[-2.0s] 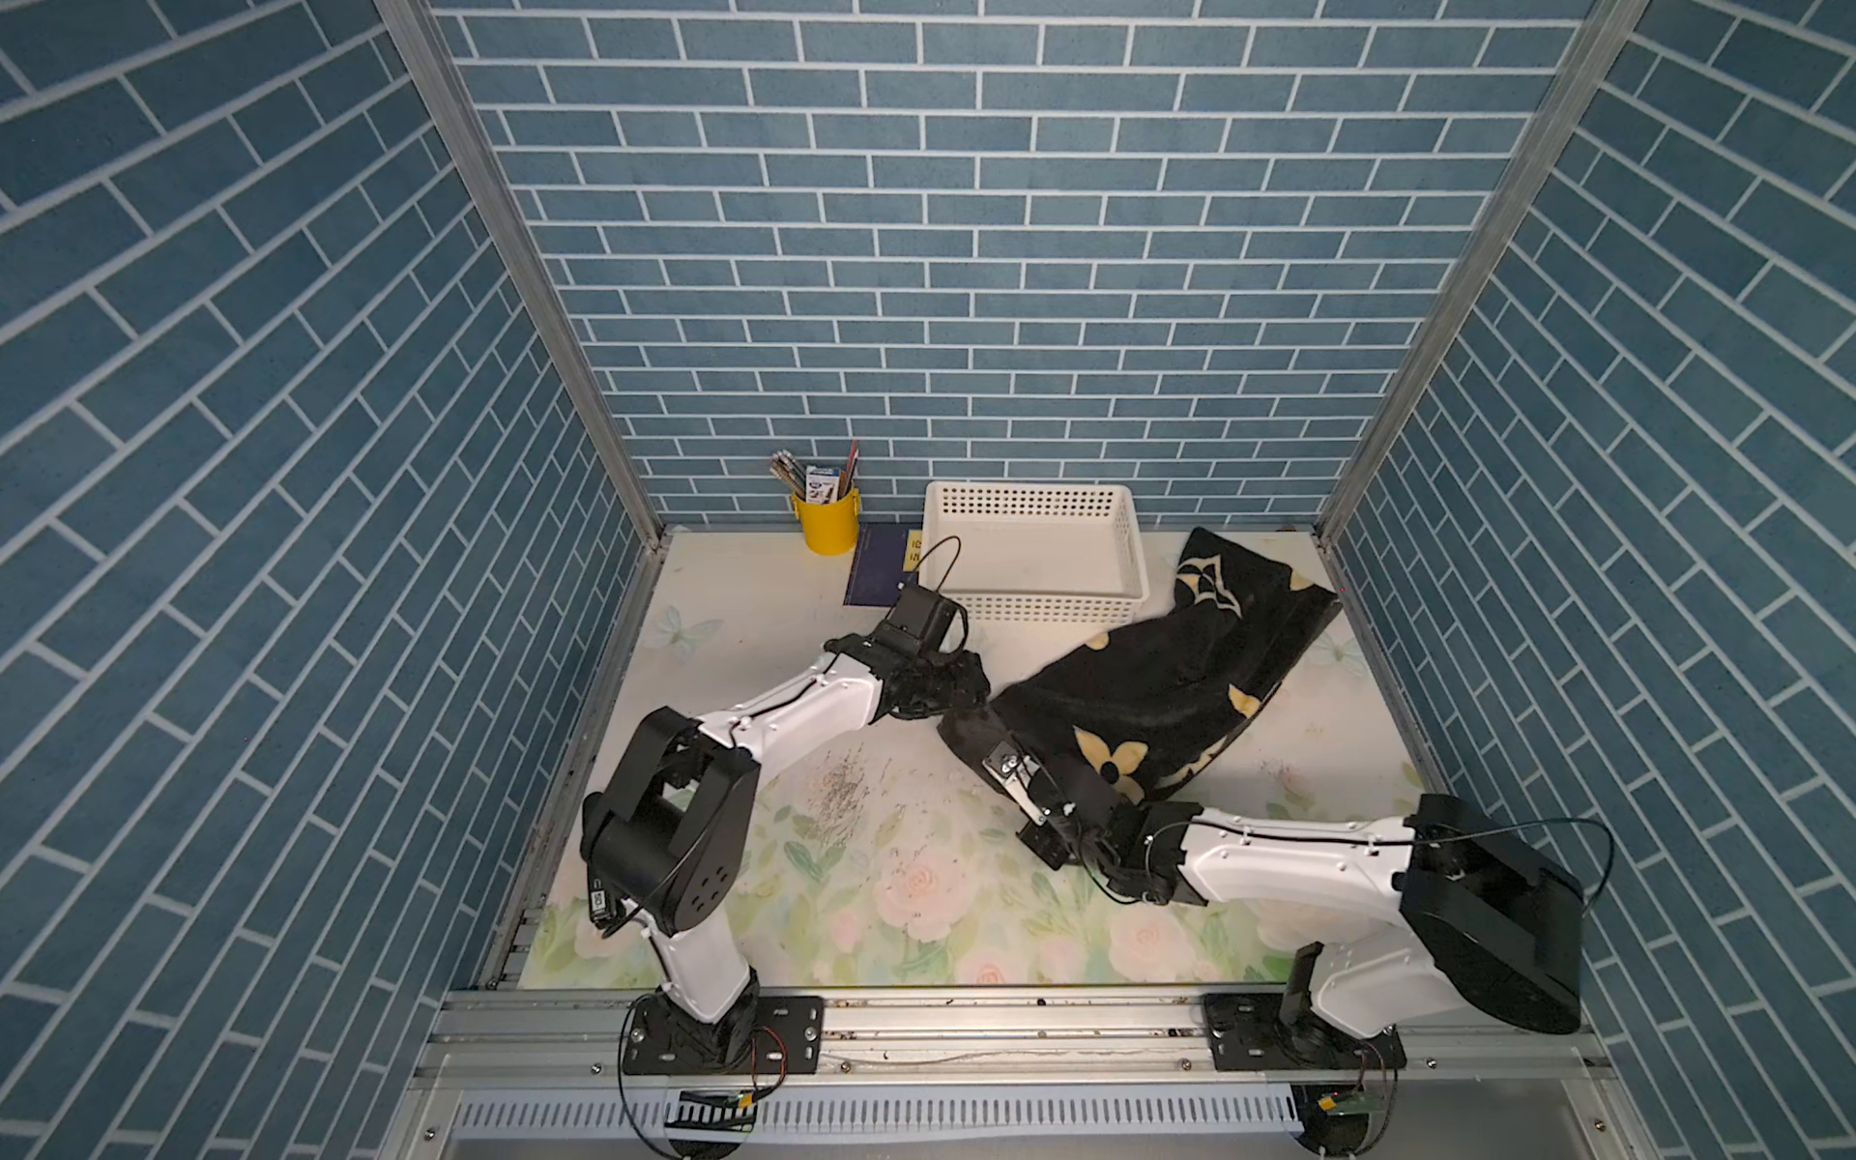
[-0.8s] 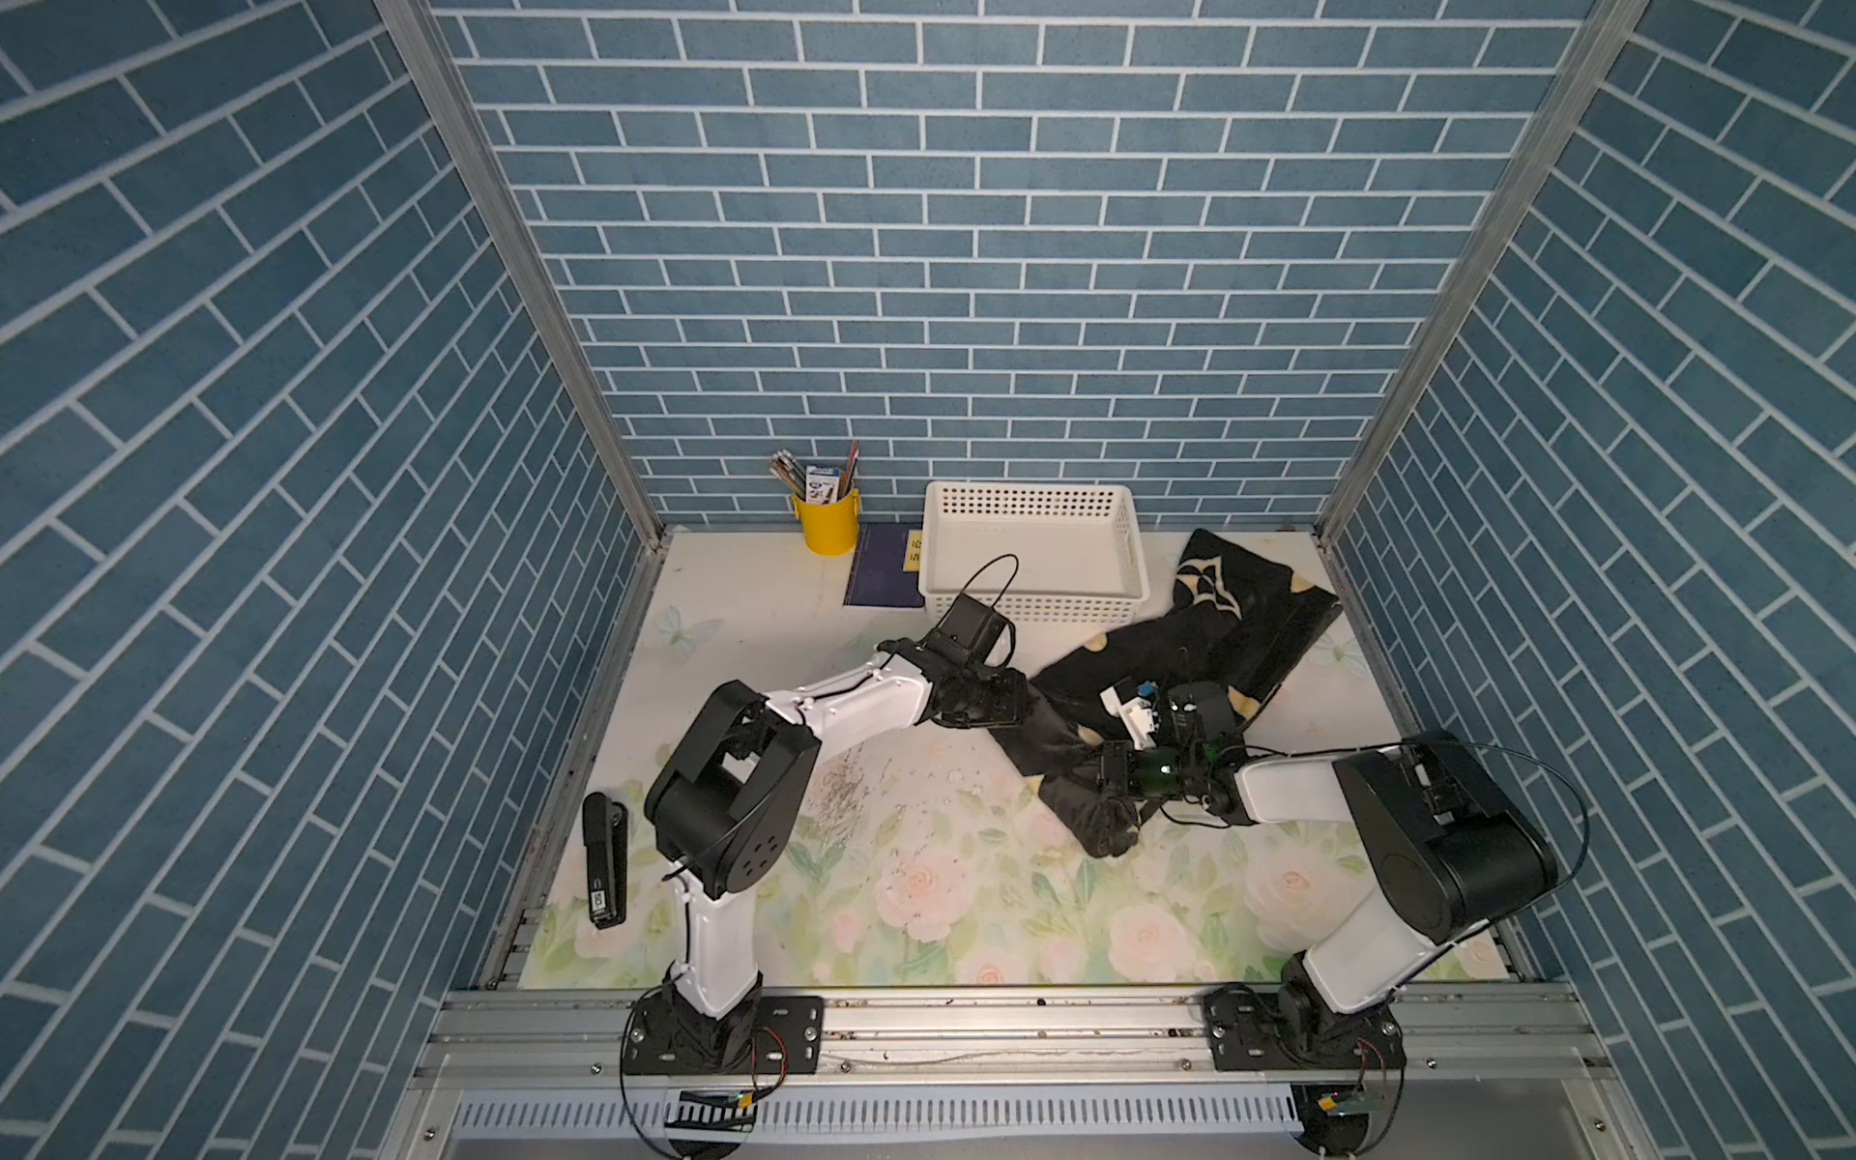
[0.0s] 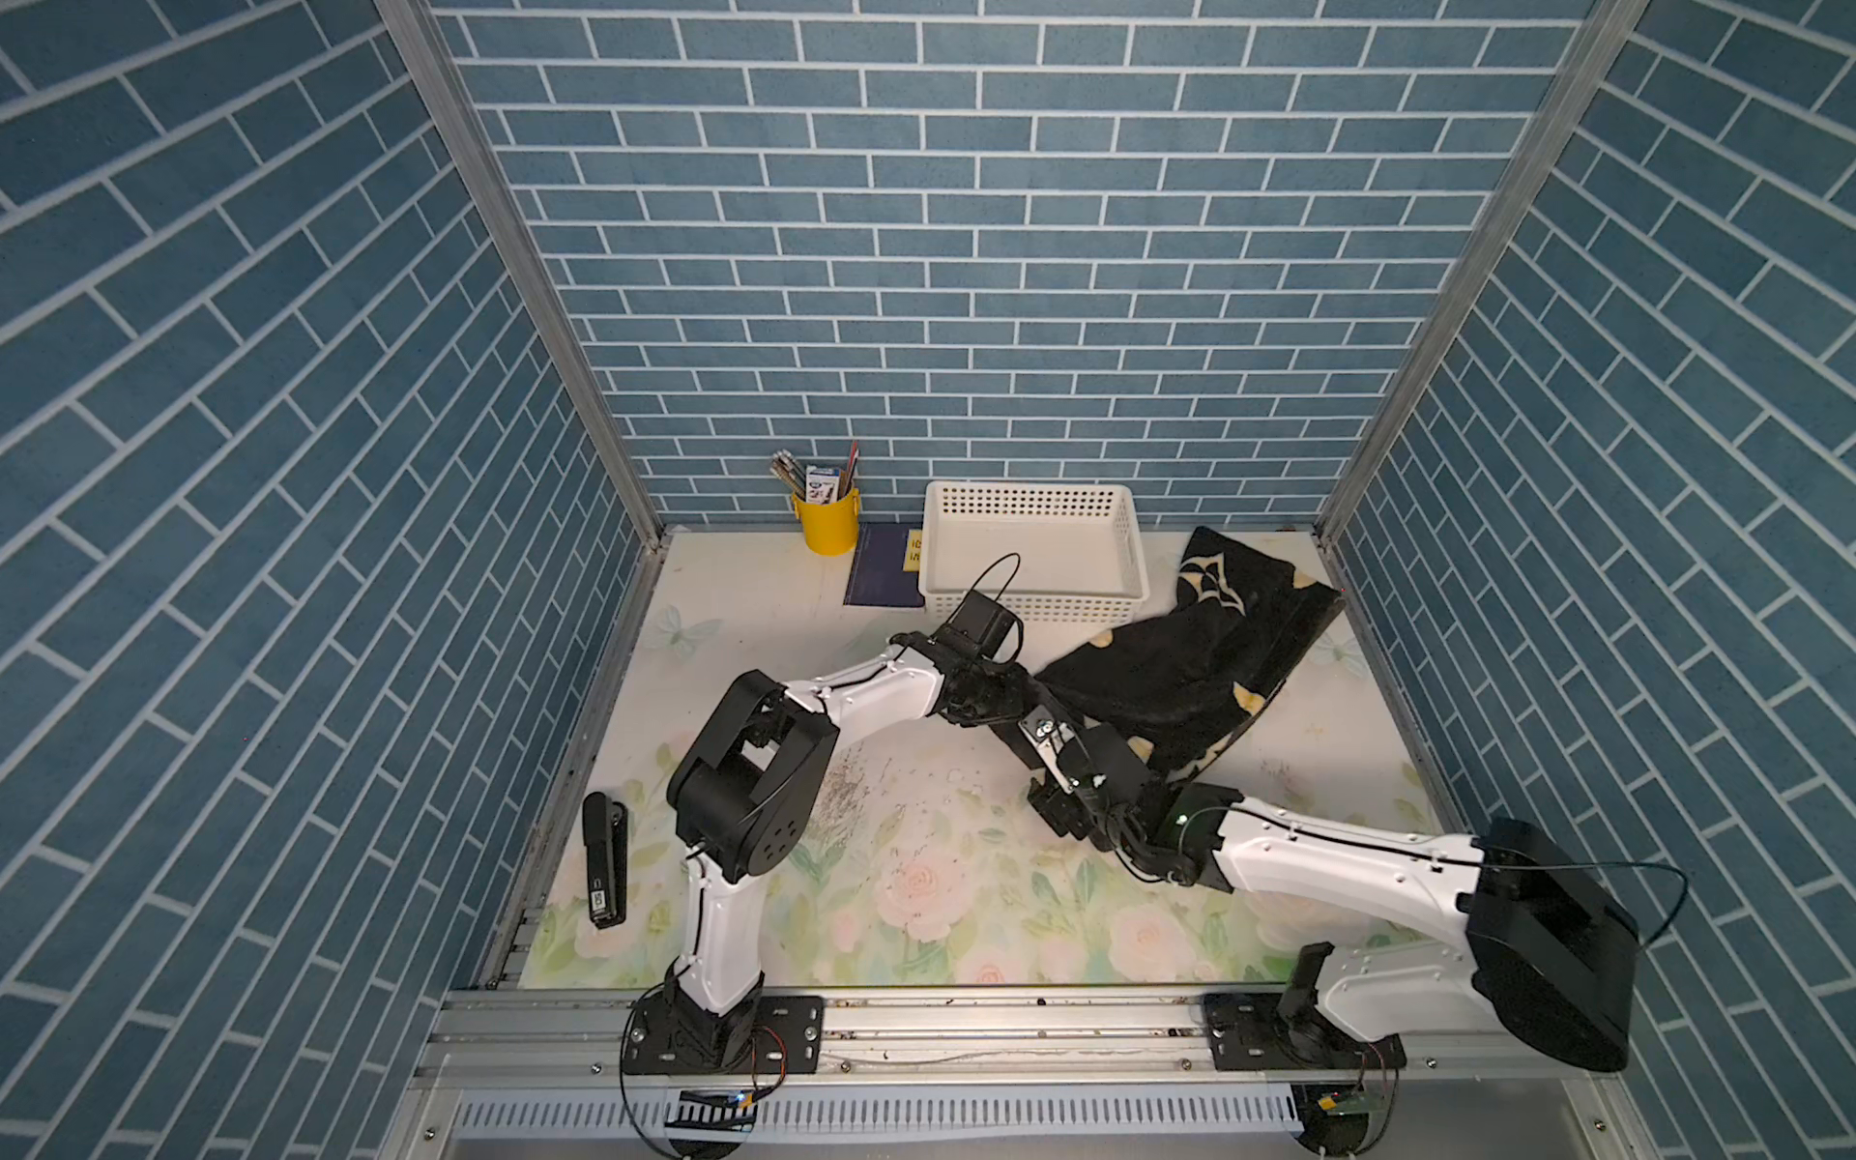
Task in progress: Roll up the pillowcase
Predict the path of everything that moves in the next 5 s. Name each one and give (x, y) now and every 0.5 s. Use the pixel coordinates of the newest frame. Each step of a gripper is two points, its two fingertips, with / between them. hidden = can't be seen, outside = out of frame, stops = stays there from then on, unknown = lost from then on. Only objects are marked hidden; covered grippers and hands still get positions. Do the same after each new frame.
left gripper: (1032, 716)/(1038, 699) (1021, 707)/(1027, 690) (981, 688)/(988, 670) (971, 689)/(979, 669) (1027, 707)/(1033, 689) (1043, 713)/(1049, 695) (1044, 713)/(1050, 696) (1012, 681)/(1021, 664) (989, 672)/(995, 648) (1038, 707)/(1043, 685) (1057, 710)/(1063, 690)
right gripper: (1032, 797)/(1053, 780) (1031, 807)/(1050, 788) (1042, 803)/(1056, 784) (1057, 794)/(1064, 771) (1082, 770)/(1086, 747) (1048, 773)/(1062, 752) (1027, 797)/(1046, 777) (1035, 803)/(1053, 786) (1082, 800)/(1088, 777) (1111, 777)/(1114, 753) (1083, 773)/(1093, 749)

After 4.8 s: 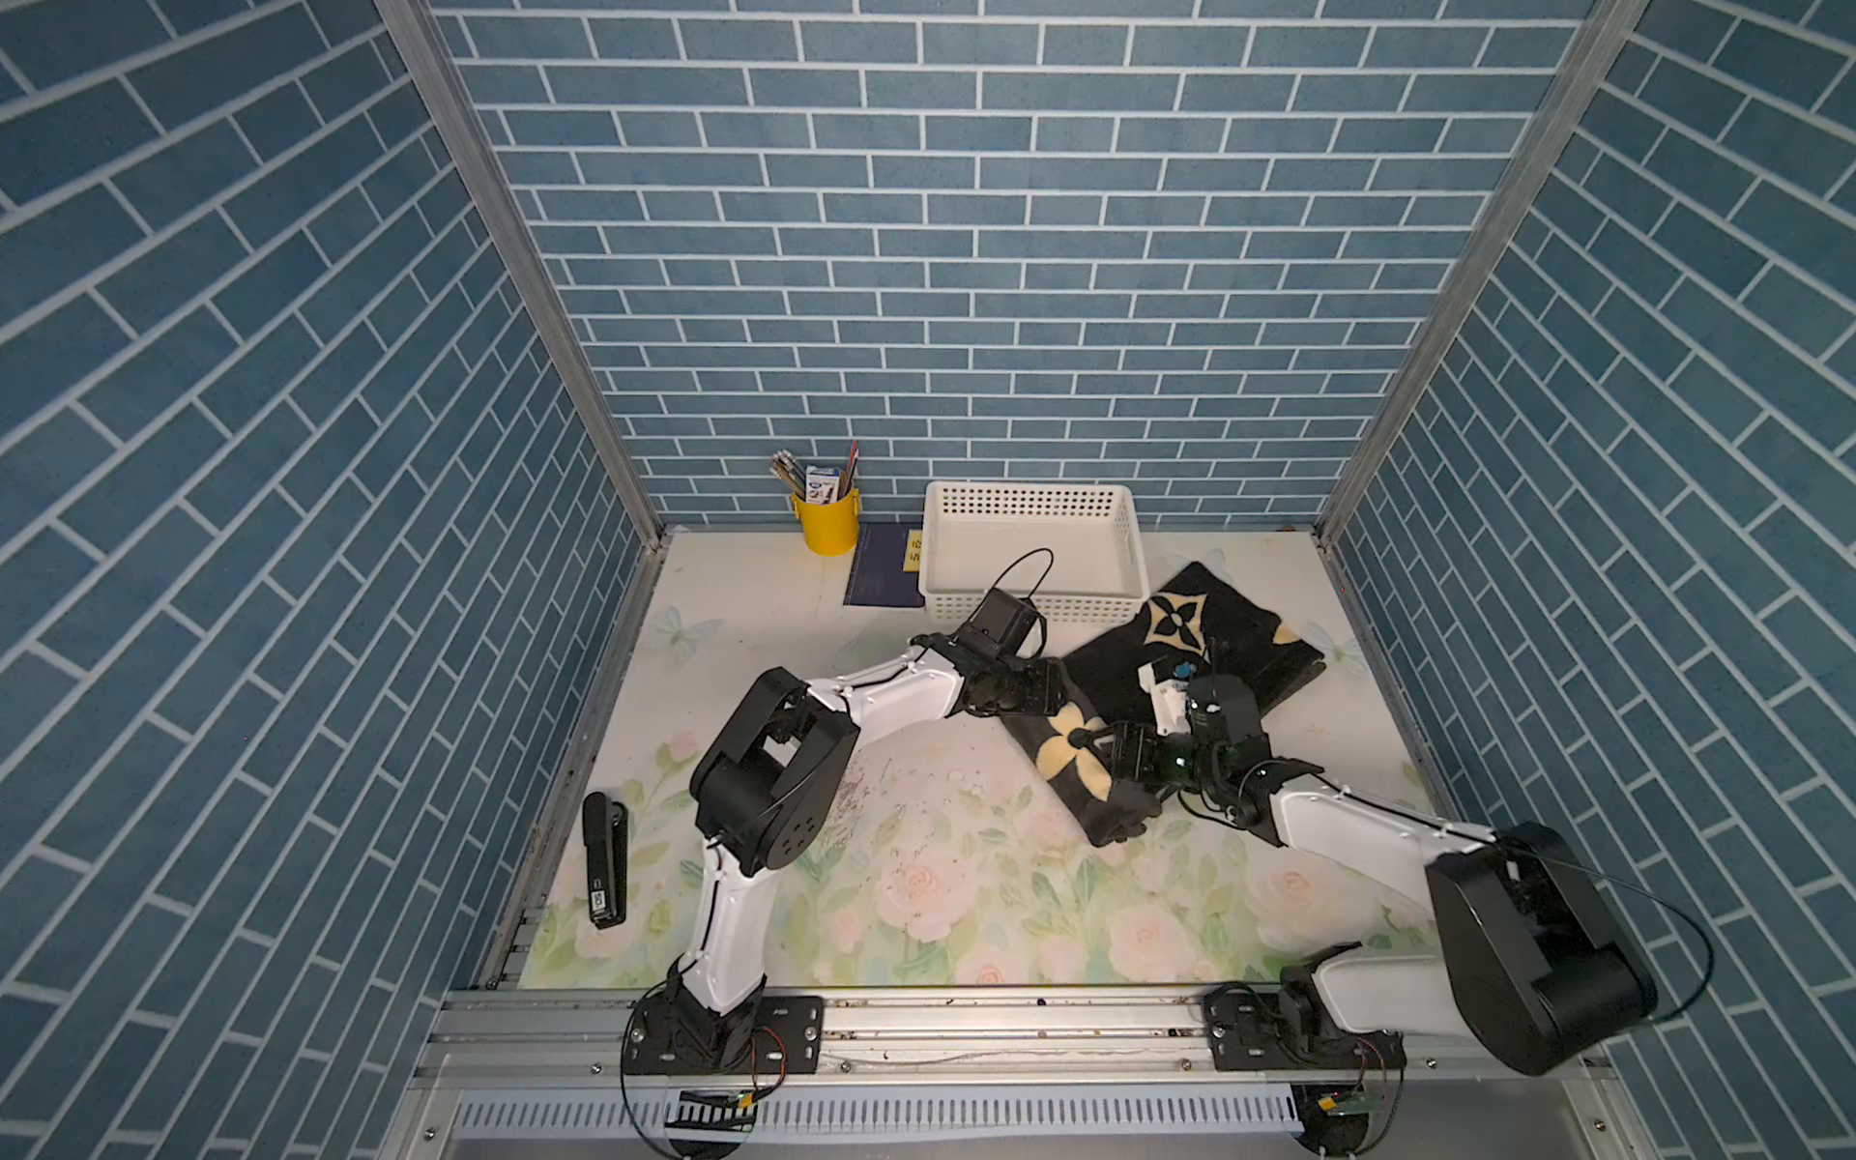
black patterned pillowcase: (1157, 690) (1157, 690) (1138, 699) (1119, 708) (1137, 704) (1148, 702) (1148, 702) (1143, 704) (1116, 716) stops
left gripper: (1058, 710)/(1064, 690) (1056, 710)/(1061, 690) (1011, 673)/(1016, 650) (966, 635)/(971, 609) (1020, 680)/(1026, 657) (1061, 707)/(1067, 687) (1058, 709)/(1063, 689) (1039, 701)/(1045, 680) (979, 666)/(987, 644) (984, 672)/(991, 647) (1036, 696)/(1042, 672)
right gripper: (1117, 768)/(1119, 742) (1032, 780)/(1053, 760) (1031, 789)/(1048, 767) (1030, 797)/(1044, 774) (1092, 780)/(1098, 755) (1106, 759)/(1111, 736) (1054, 768)/(1069, 746) (1031, 783)/(1051, 762) (1054, 782)/(1066, 760) (1092, 757)/(1097, 734) (1106, 734)/(1111, 710)

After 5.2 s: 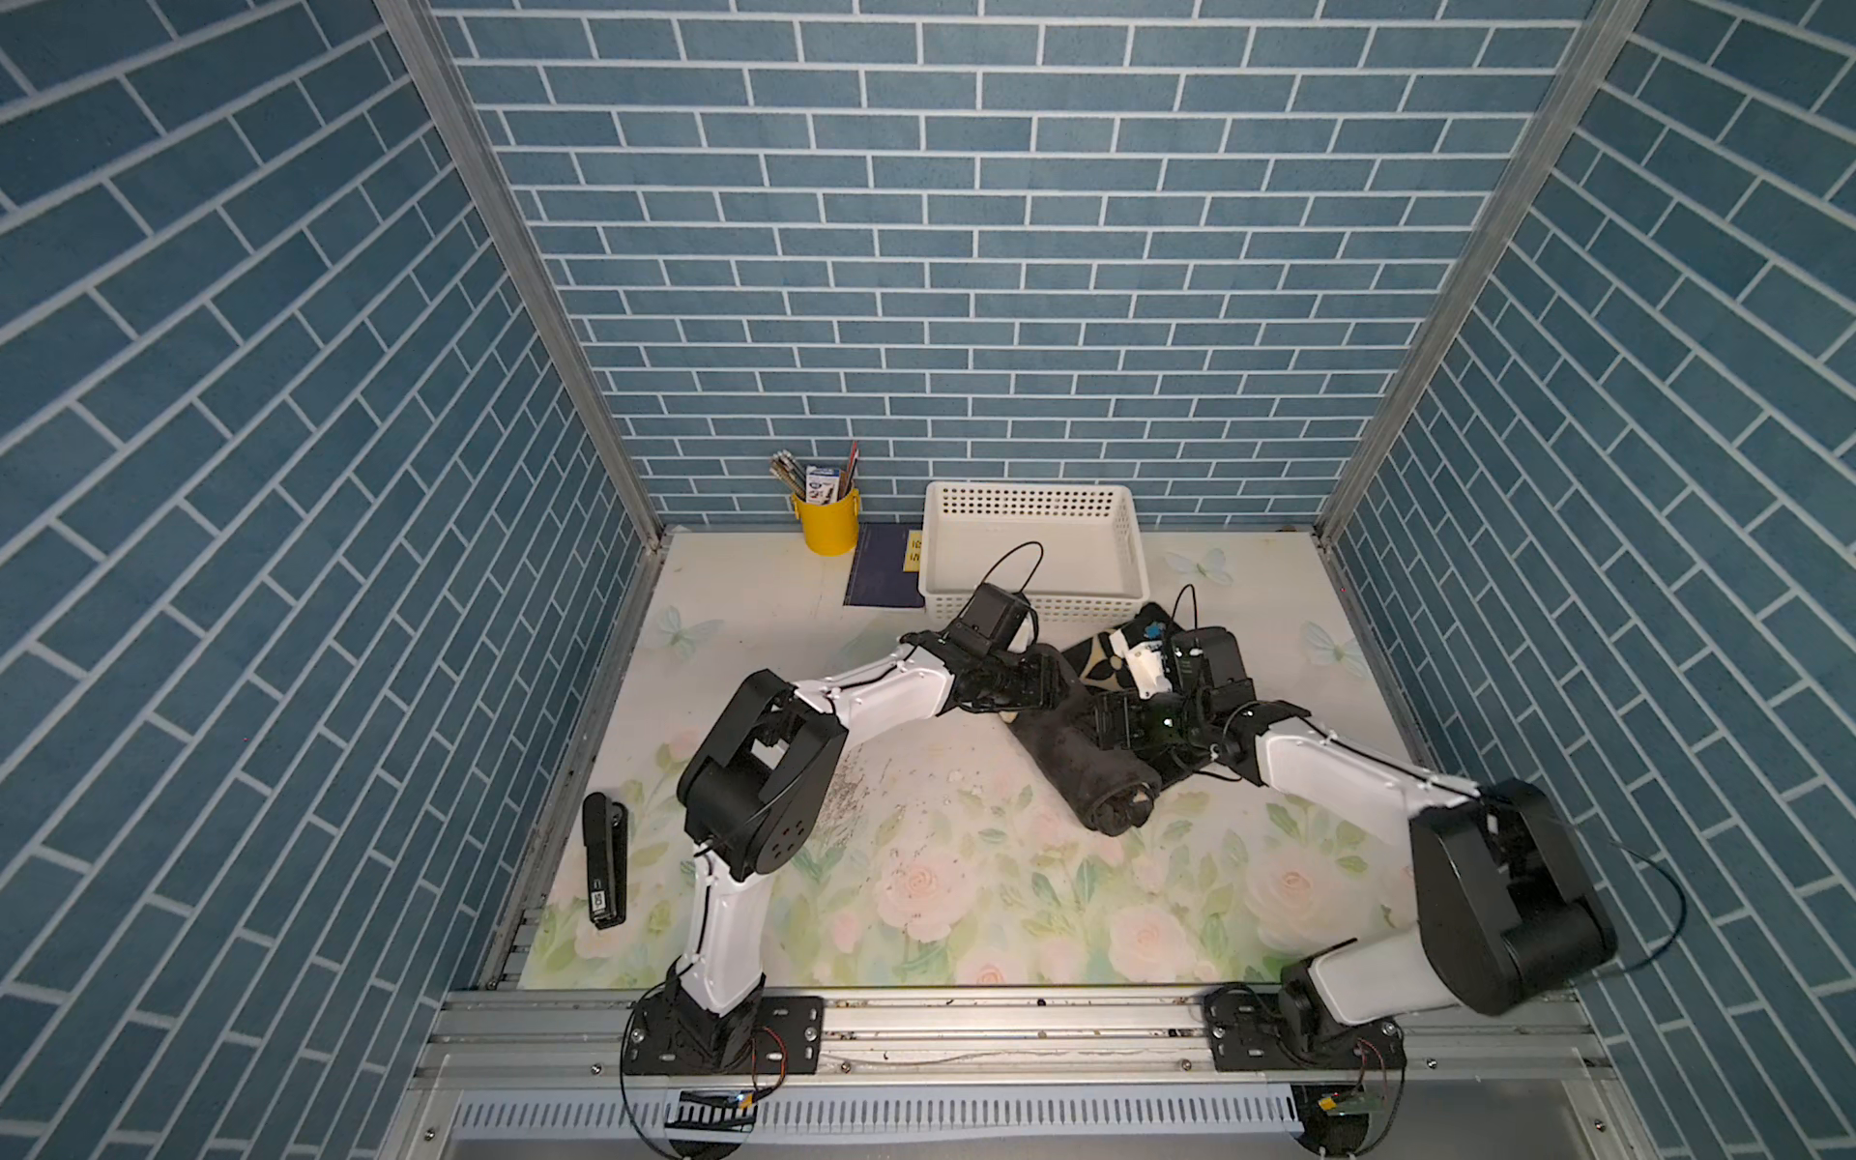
black patterned pillowcase: (1125, 713) (1125, 711) (1125, 710) (1131, 710) (1154, 702) (1157, 702) (1157, 702) (1148, 702) (1064, 710) (1057, 720) (1054, 724)
left gripper: (1056, 702)/(1061, 679) (1063, 697)/(1069, 674) (1047, 670)/(1053, 647) (983, 638)/(998, 615) (1067, 667)/(1073, 641) (1117, 681)/(1122, 658) (1117, 679)/(1122, 655) (1056, 635)/(1061, 609) (977, 652)/(983, 629) (994, 689)/(998, 664) (1014, 706)/(1017, 680)
right gripper: (1105, 728)/(1111, 705) (1035, 774)/(1055, 753) (1038, 777)/(1058, 757) (1140, 763)/(1143, 734) (1177, 737)/(1180, 713) (1164, 726)/(1169, 700) (1087, 751)/(1108, 728) (1114, 745)/(1128, 722) (1070, 754)/(1079, 728) (1077, 749)/(1082, 722) (1062, 735)/(1068, 710)

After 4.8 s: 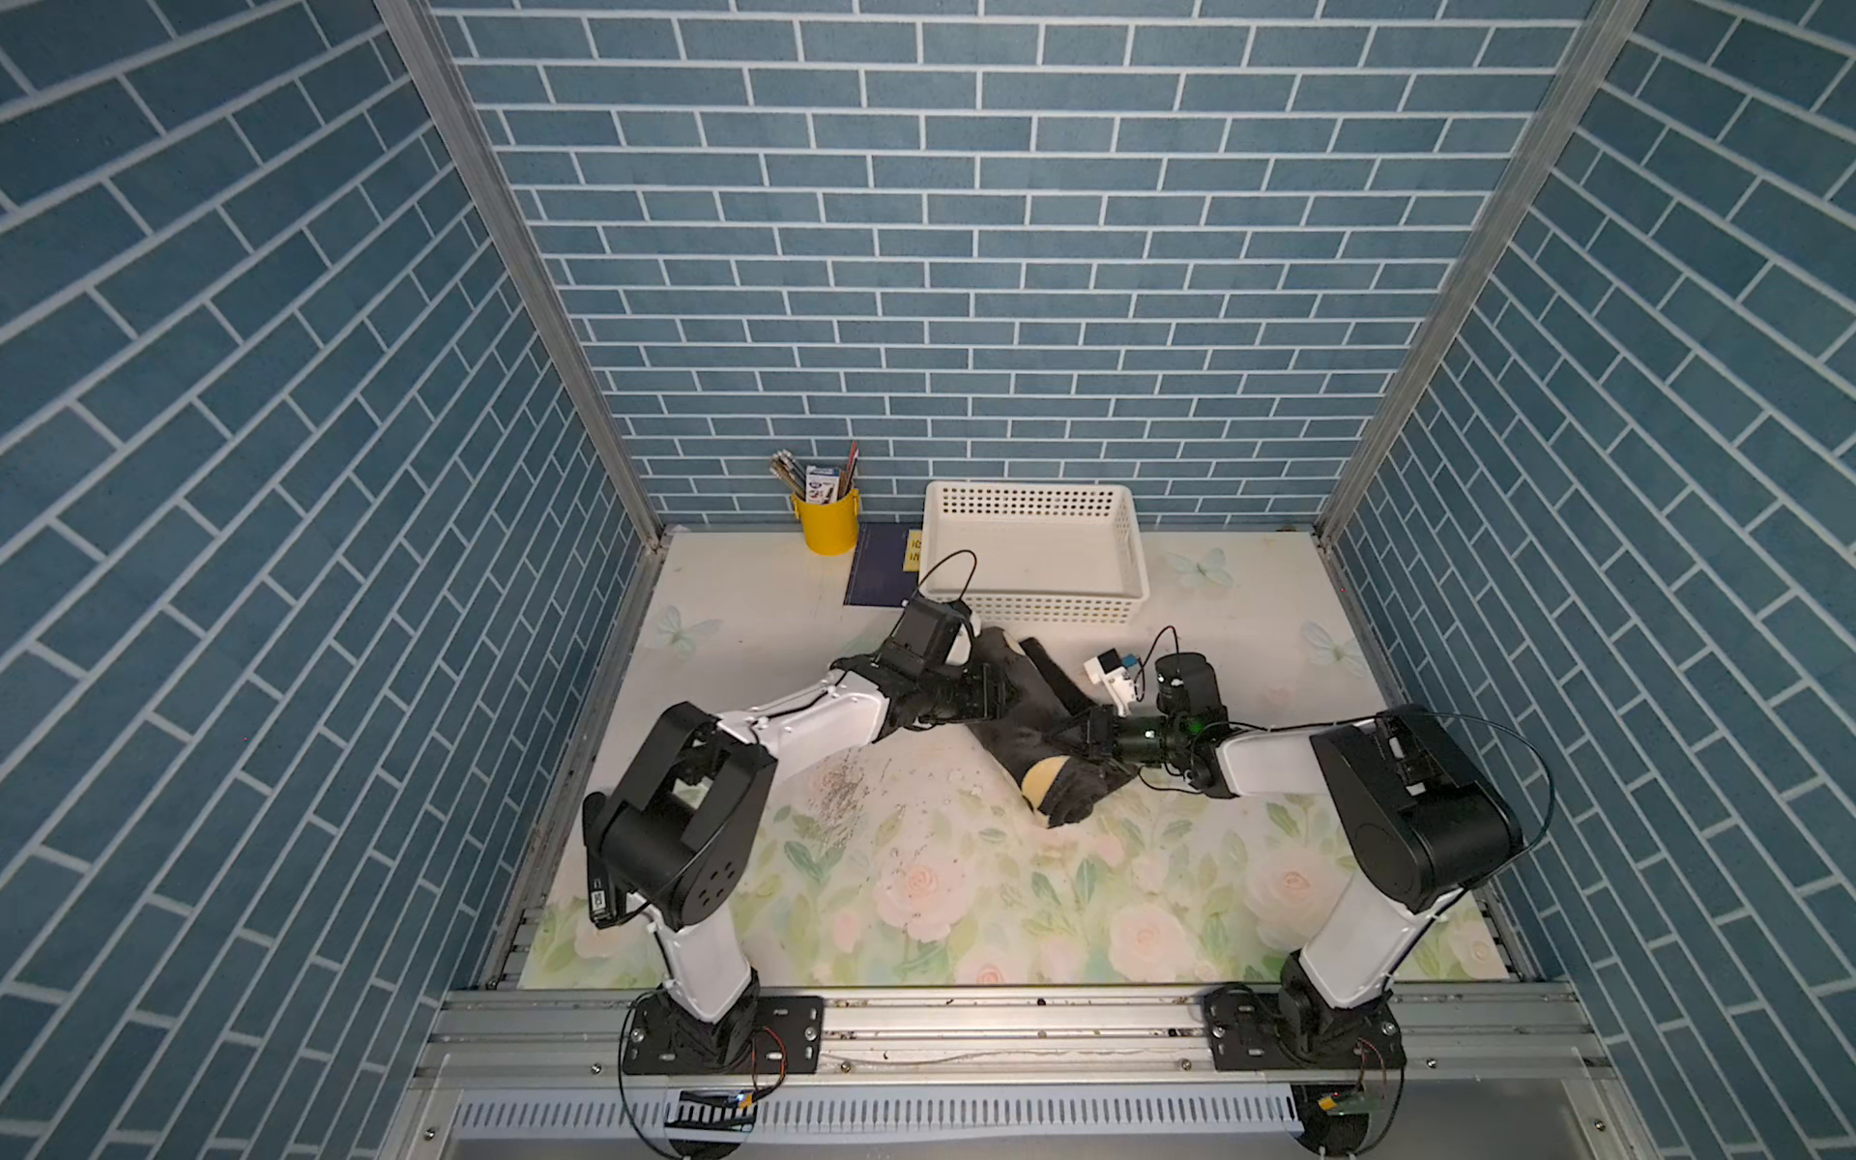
black patterned pillowcase: (1053, 725) (1056, 722) (1060, 712) (1070, 704) (1087, 700) (1094, 697) (1094, 665) (1077, 579) (1048, 526) (1024, 519) (1021, 524)
left gripper: (1003, 710)/(1006, 684) (1030, 699)/(1032, 673) (1017, 689)/(1016, 662) (1016, 691)/(1010, 660) (1051, 726)/(1036, 686) (1077, 731)/(1054, 688) (1088, 695)/(1059, 659) (1079, 613)/(1044, 582) (1059, 557)/(1024, 534) (1043, 539)/(1008, 524) (1043, 535)/(998, 521)
right gripper: (1082, 745)/(1085, 719) (1032, 719)/(1044, 696) (1073, 729)/(1079, 704) (1115, 737)/(1117, 710) (1141, 733)/(1144, 706) (1149, 731)/(1152, 705) (1164, 722)/(1162, 689) (1192, 695)/(1175, 642) stops

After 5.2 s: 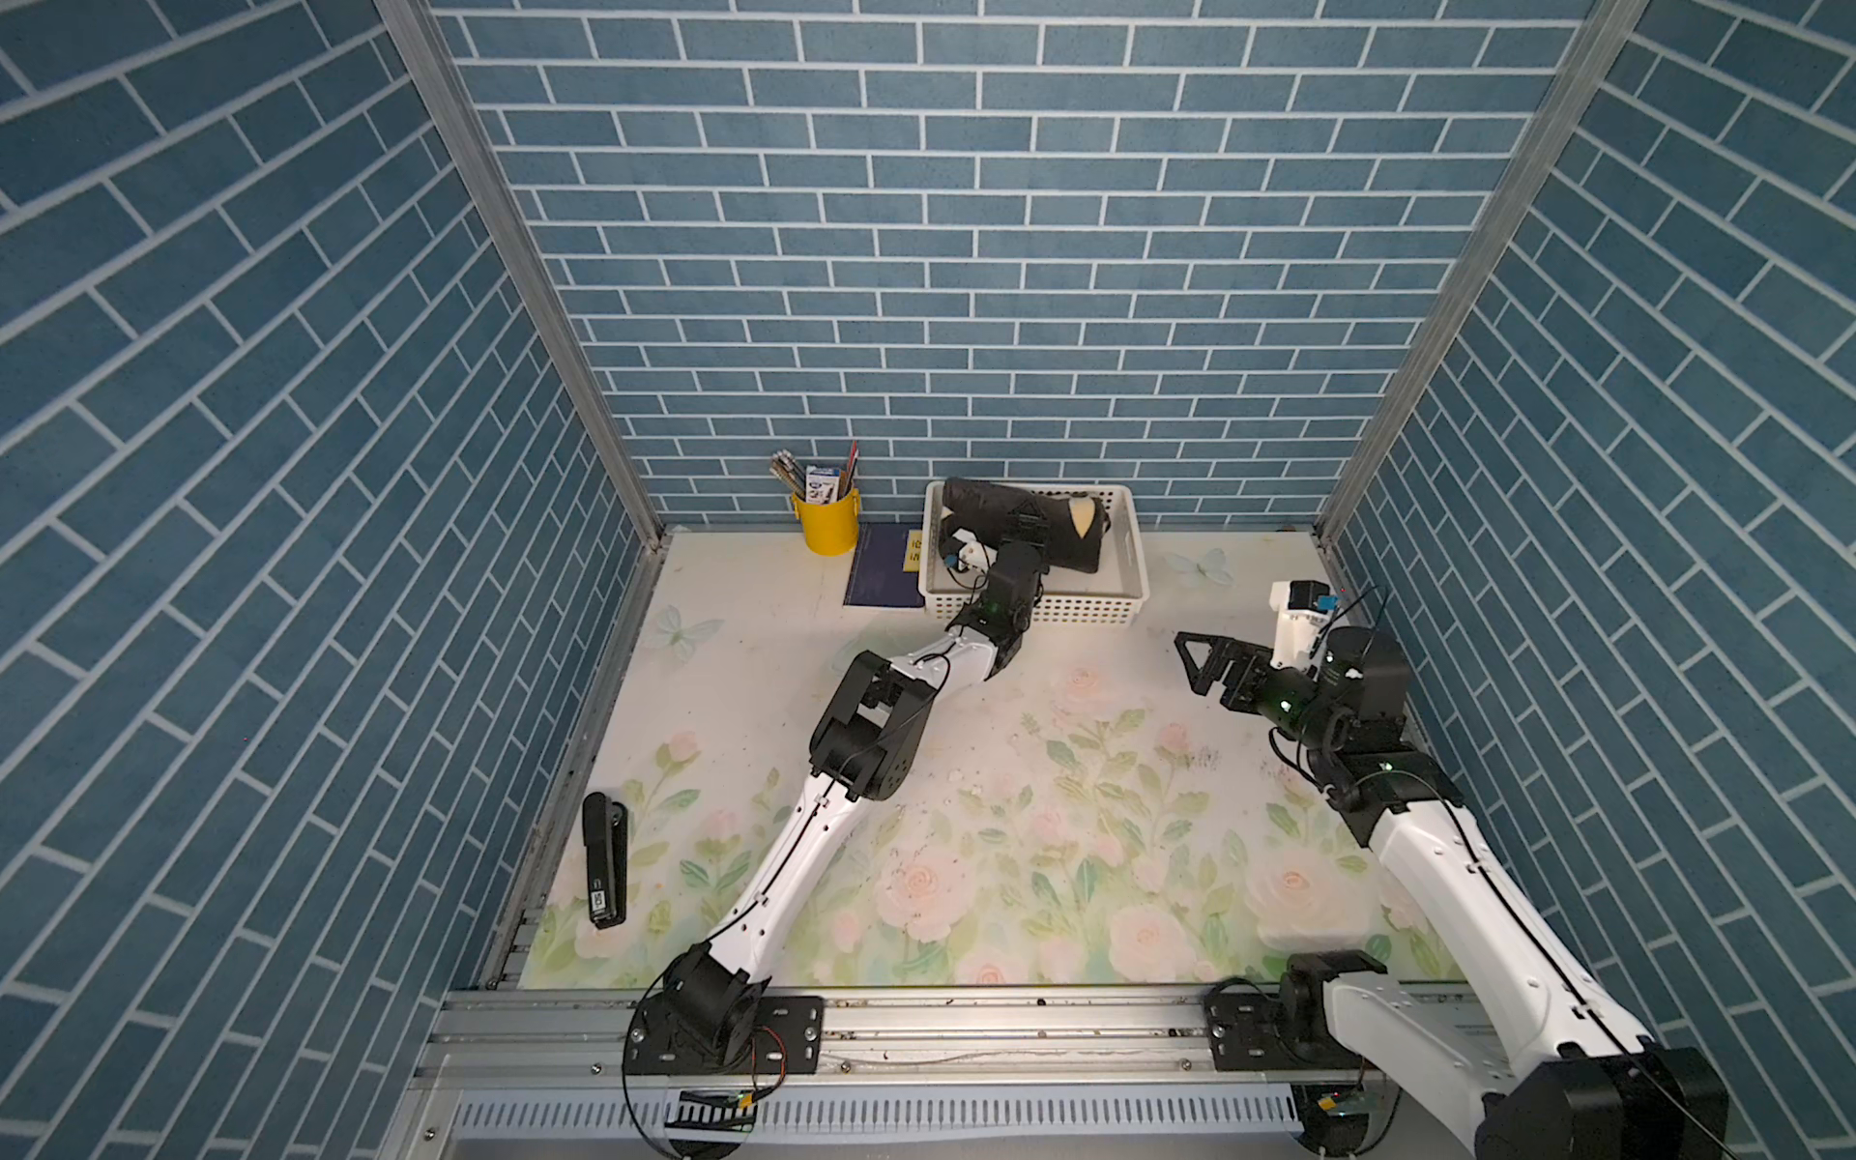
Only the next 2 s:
left gripper: (1044, 534)/(995, 519) (984, 572)/(912, 563) (902, 625)/(802, 618) (777, 681)/(667, 696) (781, 676)/(691, 688)
right gripper: (1198, 690)/(1174, 635) (1200, 693)/(1190, 640) (1202, 697)/(1211, 647) (1206, 696)/(1221, 644) (1214, 684)/(1280, 671)

